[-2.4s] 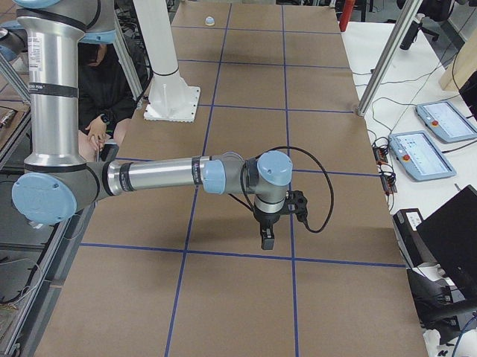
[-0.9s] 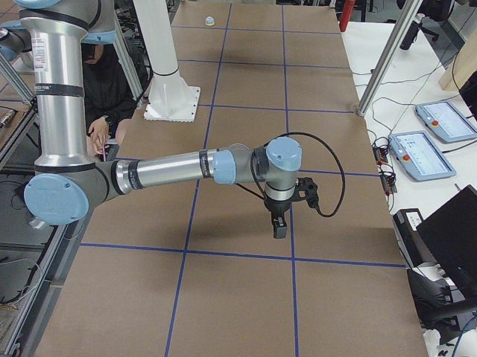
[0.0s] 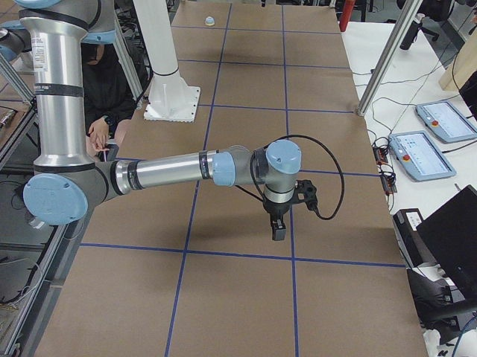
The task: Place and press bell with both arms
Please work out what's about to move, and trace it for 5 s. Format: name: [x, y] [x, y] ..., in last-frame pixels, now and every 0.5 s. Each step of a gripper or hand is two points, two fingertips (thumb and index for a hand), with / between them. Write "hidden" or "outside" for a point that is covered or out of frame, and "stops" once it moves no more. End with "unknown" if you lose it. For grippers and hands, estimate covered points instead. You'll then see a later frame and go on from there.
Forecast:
robot's left gripper: [252, 11]/[250, 18] [231, 19]/[228, 25] [214, 20]/[211, 25] [207, 22]/[204, 27] [203, 24]/[200, 30] [204, 25]/[201, 31] [205, 27]/[202, 32] stops

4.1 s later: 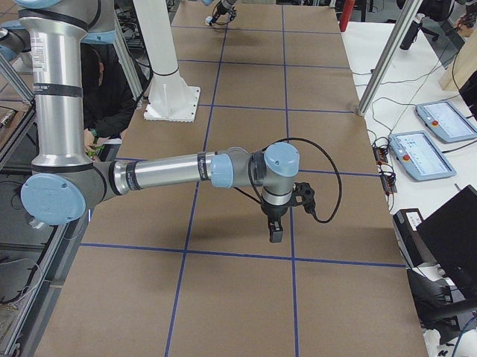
small blue and white bell: [209, 21] [212, 22] [214, 24] [220, 27] [237, 33] [251, 43] [262, 57] [273, 72] [273, 83] [272, 95] [271, 103]
hand on the left: [93, 141]/[90, 150] [93, 143]/[90, 151] [92, 145]/[90, 153] [92, 147]/[90, 155] [92, 148]/[91, 156] [92, 149]/[91, 157] [92, 149]/[91, 157] stops
robot's left gripper: [203, 28]/[201, 33] [204, 29]/[201, 33] [205, 30]/[203, 34] [215, 36]/[213, 40] [232, 42]/[231, 46] [248, 47]/[248, 51] [265, 55]/[265, 60] [270, 74]/[271, 80] [270, 96]/[272, 102] [270, 104]/[272, 110] [268, 105]/[270, 112]

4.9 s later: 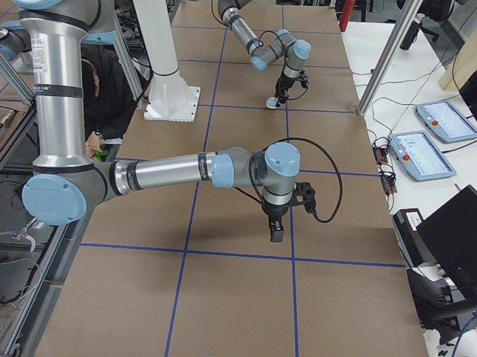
hand on the left: [93, 152]/[94, 160] outside outside outside outside [79, 150]/[82, 156] [79, 149]/[82, 156] [78, 148]/[82, 155] [79, 148]/[83, 155] [79, 149]/[86, 157] [80, 149]/[88, 158]
hand on the right: [97, 143]/[101, 152] [98, 142]/[100, 152] [100, 142]/[100, 152] [99, 142]/[98, 152] [93, 144]/[93, 154] [87, 146]/[88, 156] [83, 147]/[85, 157] [82, 148]/[83, 157] [81, 147]/[82, 156] [80, 146]/[80, 154] [78, 145]/[79, 152]
robot's left gripper: [268, 105]/[270, 112] [268, 103]/[270, 113] [276, 94]/[279, 103] [280, 74]/[282, 82] [282, 43]/[281, 51] [280, 15]/[277, 22] outside/[264, 3] outside stops
robot's right gripper: [270, 214]/[274, 239] [270, 214]/[274, 239] [275, 208]/[280, 232] [283, 196]/[290, 220] [284, 183]/[289, 207] [290, 155]/[295, 177] [293, 119]/[297, 138] [281, 98]/[285, 112] [273, 91]/[276, 102] [266, 98]/[267, 101] [268, 98]/[268, 98]

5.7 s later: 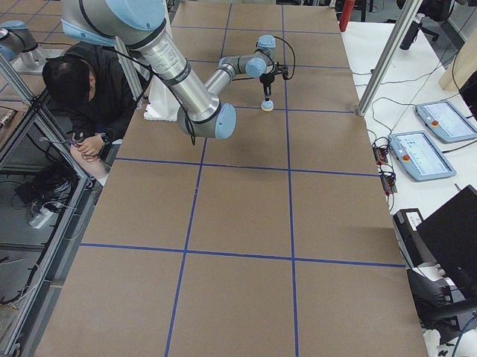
hand on the right: [78, 144]/[78, 151] [78, 144]/[78, 151] [79, 145]/[79, 151] [78, 145]/[79, 152] [79, 146]/[80, 153] [83, 148]/[83, 157] [85, 147]/[85, 159] [85, 147]/[86, 157] [85, 147]/[86, 156] [87, 143]/[89, 153] [90, 138]/[94, 148]
robot's right gripper: [267, 101]/[267, 101] [267, 102]/[267, 102] [268, 100]/[268, 100] [273, 95]/[273, 96] [288, 100]/[290, 112] [308, 128]/[316, 144] [307, 174]/[318, 194] [284, 215]/[292, 240] [275, 218]/[280, 244] stops

